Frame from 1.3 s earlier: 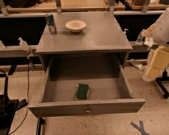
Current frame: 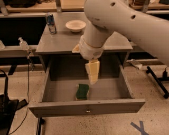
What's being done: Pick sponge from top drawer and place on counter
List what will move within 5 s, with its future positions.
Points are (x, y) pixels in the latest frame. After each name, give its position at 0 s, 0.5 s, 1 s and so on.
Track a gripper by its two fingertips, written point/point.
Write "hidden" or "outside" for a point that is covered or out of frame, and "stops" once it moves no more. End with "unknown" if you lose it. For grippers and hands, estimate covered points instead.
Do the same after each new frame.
green and yellow sponge: (82, 92) (82, 92) (82, 92) (82, 92) (82, 92) (82, 92) (82, 92) (82, 92) (81, 92) (80, 91) (80, 88)
robot gripper with yellow fingers: (73, 52)/(93, 83) (74, 57)/(96, 85) (76, 63)/(99, 88) (77, 67)/(101, 89) (76, 68)/(102, 90) (74, 74)/(101, 91) (70, 79)/(99, 91) (67, 84)/(95, 91) (70, 88)/(90, 92) (74, 90)/(87, 92) (73, 86)/(87, 88)

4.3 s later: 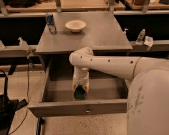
green and yellow sponge: (80, 92) (80, 89) (79, 85) (79, 81) (82, 72) (84, 55) (85, 45) (86, 38) (90, 28) (93, 32) (93, 36)
robot gripper with yellow fingers: (74, 92)/(87, 93) (73, 87)/(87, 90) (73, 83)/(87, 86) (73, 78)/(87, 83) (76, 67)/(89, 76) (79, 49)/(91, 60) (82, 39)/(91, 50) (84, 33)/(92, 43) (88, 25)/(94, 34) (93, 28)/(96, 37) (93, 32)/(96, 41)

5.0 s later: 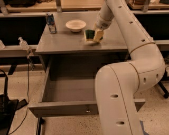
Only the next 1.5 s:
green and yellow sponge: (93, 36) (93, 40) stops
robot gripper with yellow fingers: (93, 32)/(96, 41) (95, 26)/(98, 45) (107, 22)/(111, 46) (119, 21)/(123, 45)

